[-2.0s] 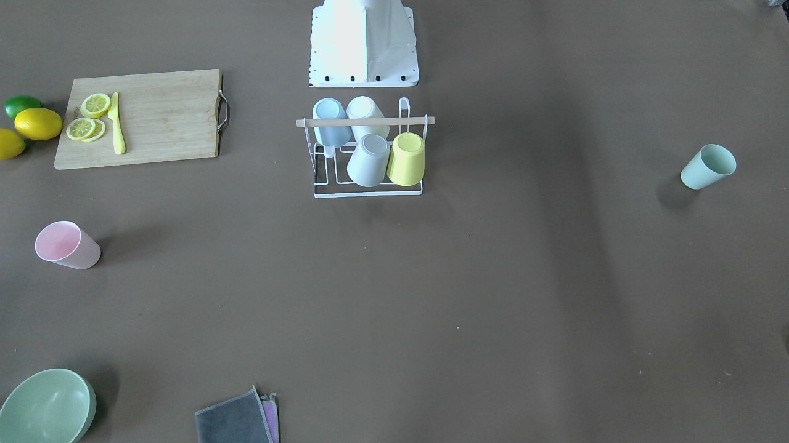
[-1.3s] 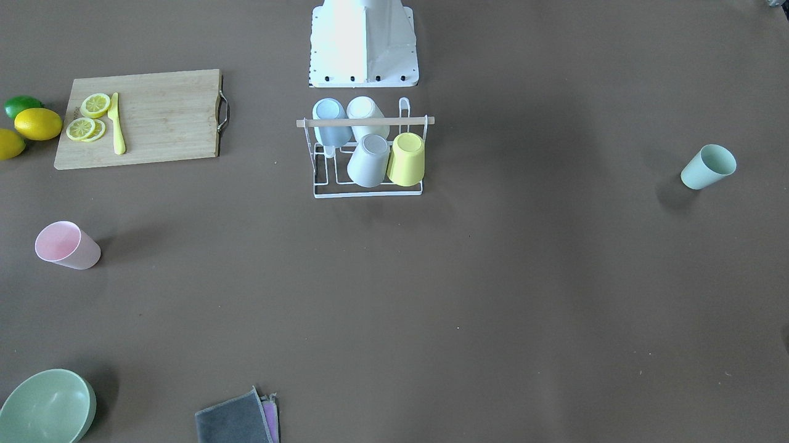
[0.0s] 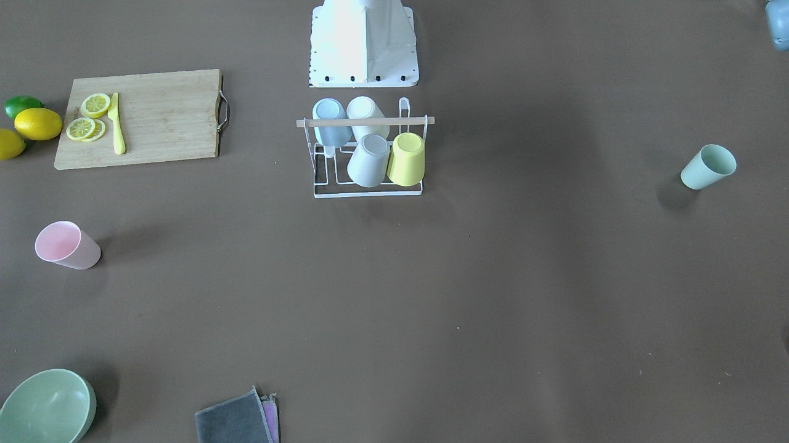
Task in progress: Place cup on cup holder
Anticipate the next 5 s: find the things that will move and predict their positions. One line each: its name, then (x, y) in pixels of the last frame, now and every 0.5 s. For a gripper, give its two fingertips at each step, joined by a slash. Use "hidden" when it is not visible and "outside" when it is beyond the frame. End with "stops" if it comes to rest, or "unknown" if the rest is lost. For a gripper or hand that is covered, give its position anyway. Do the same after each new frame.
robot's left gripper: outside outside outside/(747, 162) (764, 170)/(715, 151) (736, 171)/(692, 149) (708, 178)/(675, 149) (698, 194)/(673, 162) (698, 195)/(679, 161) (704, 196)/(686, 163) (702, 188)/(686, 155) (707, 183)/(691, 151)
robot's right gripper: outside outside outside outside outside outside (2, 245)/outside (49, 251)/outside (76, 241)/(19, 267) (81, 243)/(33, 277) (86, 242)/(43, 278)

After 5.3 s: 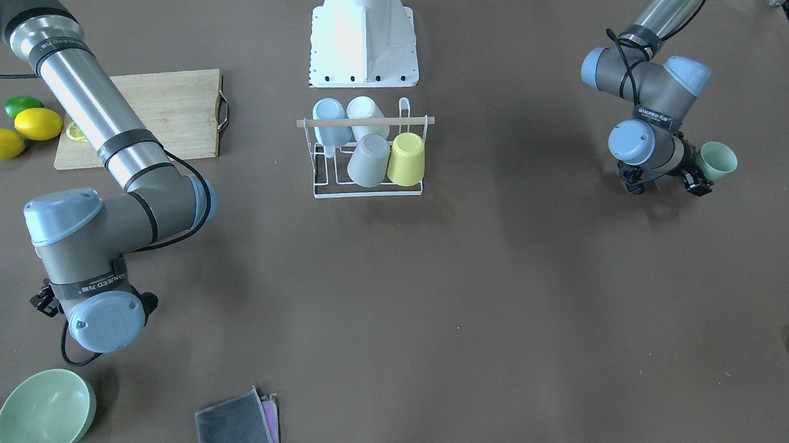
mint green cup: (710, 164) (713, 162) (716, 160) (721, 159) (734, 158) (746, 156) (760, 176) (764, 182) (753, 184) (718, 192) (683, 200)
robot's left gripper: (708, 184)/(692, 151) (712, 183)/(697, 150) (717, 180)/(702, 148) (720, 179)/(704, 148) (723, 173)/(711, 150) (747, 177)/(730, 153) (778, 198)/(750, 175) (780, 209)/(743, 189) (779, 199)/(737, 182) (725, 209)/(687, 189) (678, 233)/(645, 209)
robot's right gripper: (92, 244)/(51, 281) (92, 244)/(55, 284) (97, 243)/(61, 283) (96, 241)/(62, 280) (92, 237)/(59, 276) (90, 231)/(55, 270) (86, 227)/(51, 265) (85, 224)/(49, 262) (91, 224)/(55, 261) (92, 223)/(56, 260) (80, 227)/(46, 262)

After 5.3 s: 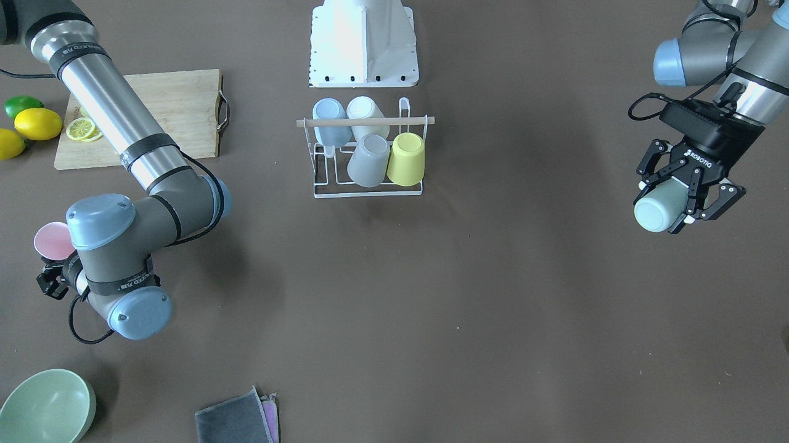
mint green cup: (663, 204) (615, 179) (566, 155) (516, 121) (462, 76) (434, 64) (416, 65) (410, 68) (409, 73) (408, 77) (404, 83)
pink cup: (64, 246) (62, 266) (59, 285) (69, 306) (96, 328) (116, 328) (133, 318) (169, 294) (212, 265) (255, 236) (295, 206)
robot's left gripper: (668, 232)/(637, 208) (657, 228)/(627, 204) (587, 200)/(563, 174) (498, 128)/(487, 104) (450, 76)/(443, 53) (413, 61)/(409, 39) (398, 65)/(395, 43) (396, 74)/(393, 51) (393, 73)/(389, 49) (399, 86)/(392, 61) (394, 94)/(388, 70)
robot's right gripper: (75, 230)/(48, 258) (60, 236)/(32, 265) (46, 249)/(13, 281) (70, 285)/(34, 318) (99, 307)/(64, 343) (125, 299)/(94, 341) (132, 293)/(101, 337) (201, 274)/(169, 311) (252, 225)/(226, 261) (261, 227)/(241, 262) (283, 213)/(269, 250)

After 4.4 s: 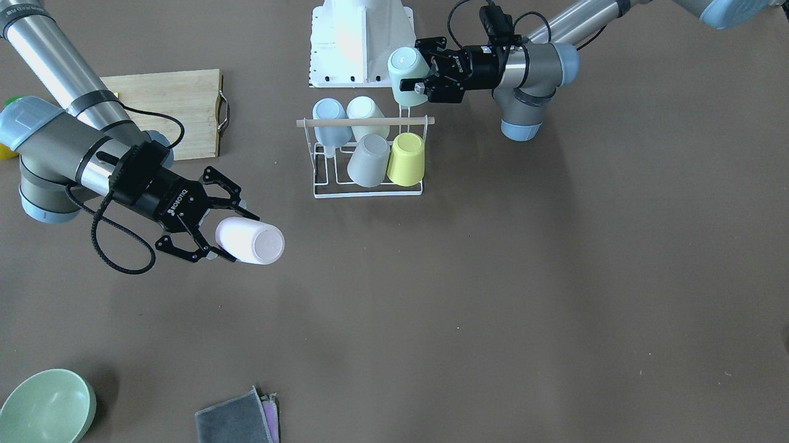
mint green cup: (408, 76) (405, 82) (402, 88) (402, 97) (403, 106) (405, 112) stops
pink cup: (249, 240) (289, 210) (330, 181) (343, 163) (344, 151) (342, 143) (336, 140) (330, 140) (329, 154) (328, 163) (329, 163)
robot's left gripper: (398, 83)/(392, 59) (395, 94)/(388, 69) (391, 97)/(385, 73) (390, 97)/(384, 73) (395, 100)/(387, 67) (397, 96)/(389, 63) (415, 94)/(403, 59) (452, 95)/(433, 61) (499, 126)/(471, 93) (555, 150)/(522, 117) (620, 170)/(584, 142)
robot's right gripper: (259, 225)/(237, 260) (278, 218)/(263, 255) (331, 173)/(325, 210) (343, 146)/(341, 181) (345, 137)/(345, 170) (338, 127)/(337, 159) (332, 127)/(332, 158) (330, 129)/(329, 160) (321, 124)/(319, 167) (302, 127)/(298, 171) (231, 166)/(220, 215)

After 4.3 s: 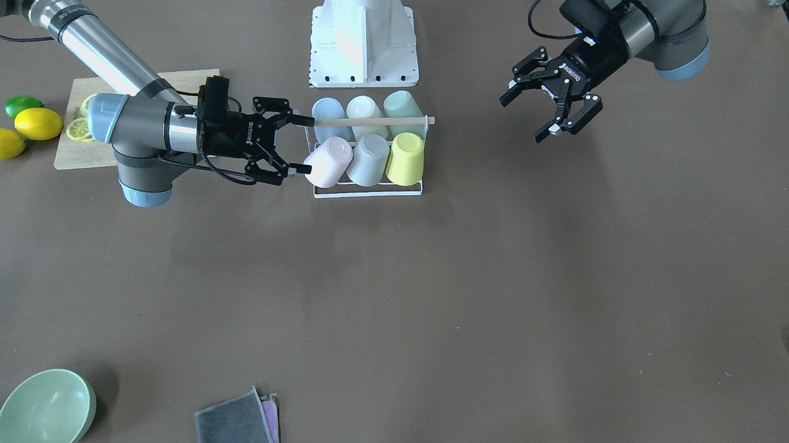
robot's left gripper: (531, 140)/(501, 107) (592, 166)/(558, 136) (653, 161)/(613, 137) (721, 145)/(673, 132) outside/(748, 127) outside outside outside outside stops
robot's right gripper: (316, 125)/(314, 169) (270, 141)/(263, 188) (166, 203)/(142, 251) (54, 250)/(11, 275) outside outside outside outside outside outside outside

